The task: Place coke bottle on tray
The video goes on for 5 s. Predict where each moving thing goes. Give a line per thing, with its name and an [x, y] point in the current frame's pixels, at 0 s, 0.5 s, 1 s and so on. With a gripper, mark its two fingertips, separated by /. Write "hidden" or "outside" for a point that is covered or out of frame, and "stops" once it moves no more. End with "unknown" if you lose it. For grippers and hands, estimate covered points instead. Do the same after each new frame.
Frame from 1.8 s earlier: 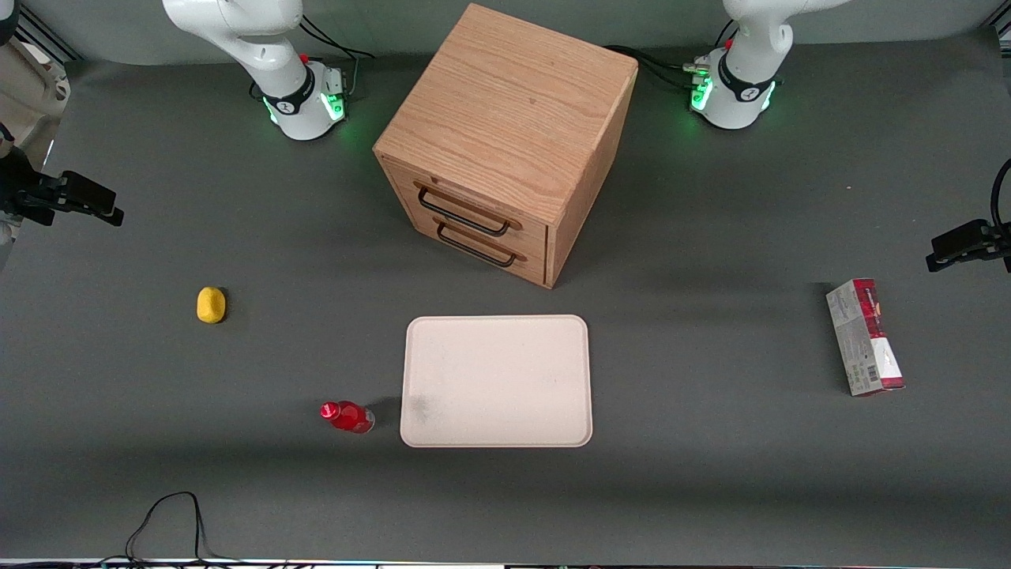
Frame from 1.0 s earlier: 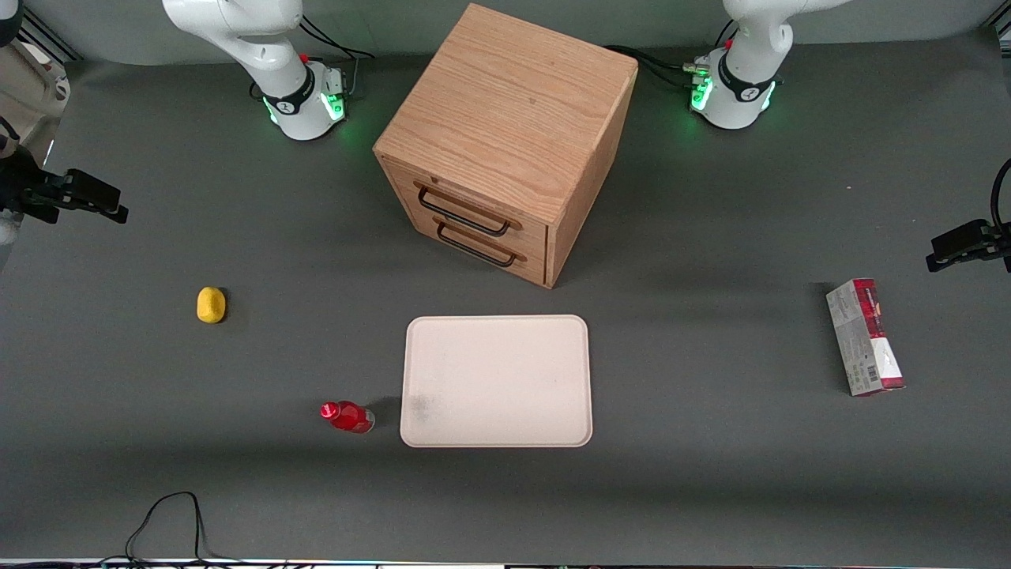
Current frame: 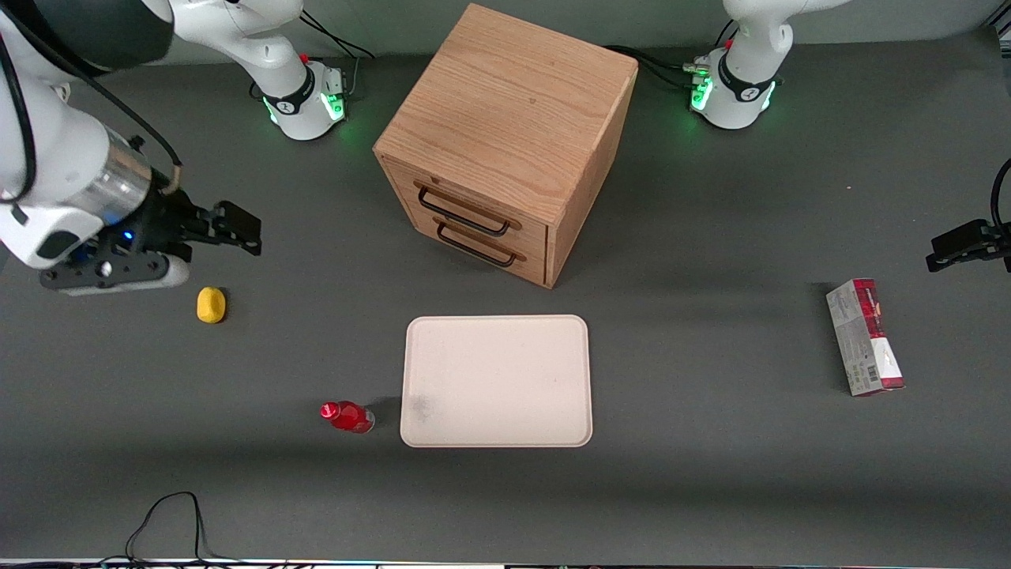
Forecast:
red coke bottle: [349, 417] [349, 417] [349, 417] [349, 417] [349, 417] [349, 417] [349, 417] [349, 417] [349, 417] [346, 414] [318, 387]
gripper: [192, 255]/[256, 249] [224, 336]/[285, 328] [222, 351]/[284, 344] [255, 390]/[312, 383] [282, 411]/[335, 405] [301, 418]/[350, 412] [308, 419]/[356, 413] [309, 418]/[357, 412] [316, 414]/[352, 409] [326, 410]/[343, 408] [309, 396]/[327, 393]

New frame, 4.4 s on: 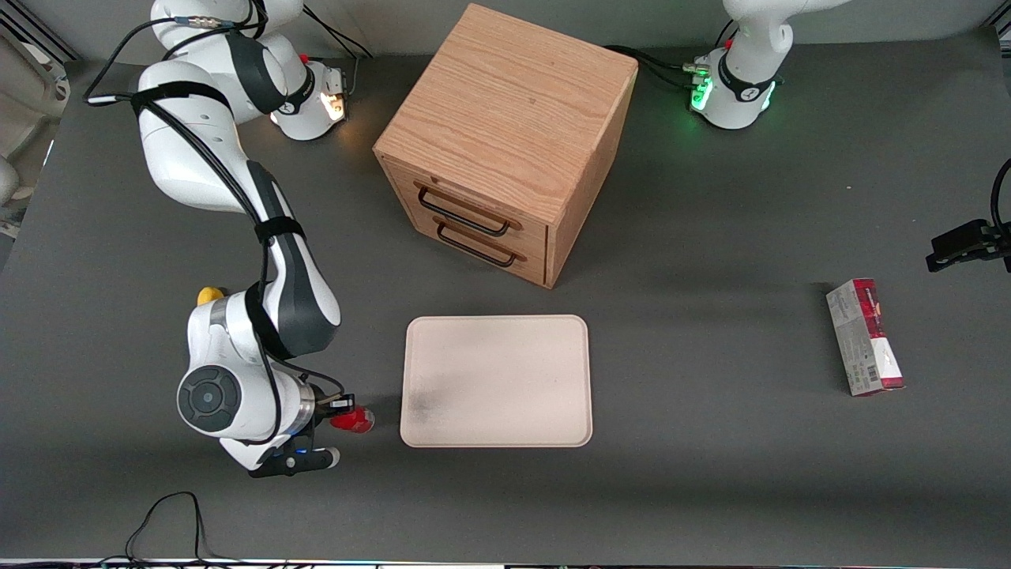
red coke bottle: [349, 417] [321, 390] [292, 362] [275, 337] [335, 329] [379, 335] [393, 359] [407, 383] [417, 401] stops
gripper: [326, 411]/[344, 409] [313, 398]/[331, 395] [270, 369]/[291, 366] [233, 319]/[257, 316] [312, 308]/[334, 304] [350, 318]/[372, 315] [381, 365]/[400, 363] [392, 385]/[410, 383] [397, 390]/[414, 388] [386, 393]/[423, 388] [350, 362]/[404, 356]

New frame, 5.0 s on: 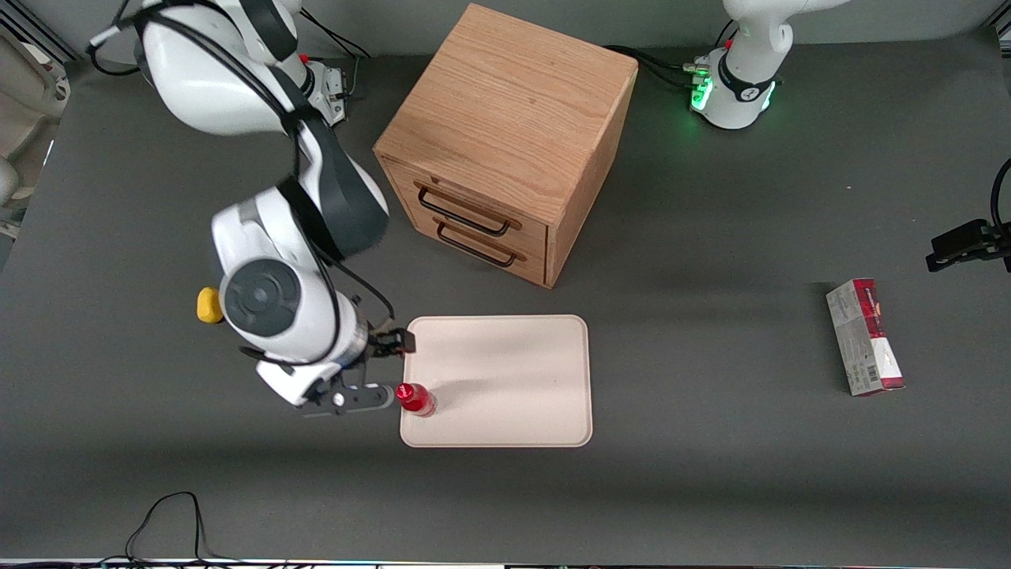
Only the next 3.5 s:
gripper: [346, 359]/[401, 352] [263, 285]/[329, 276] [139, 238]/[209, 233] [90, 238]/[153, 237] [78, 243]/[139, 242] [62, 238]/[125, 238] stops

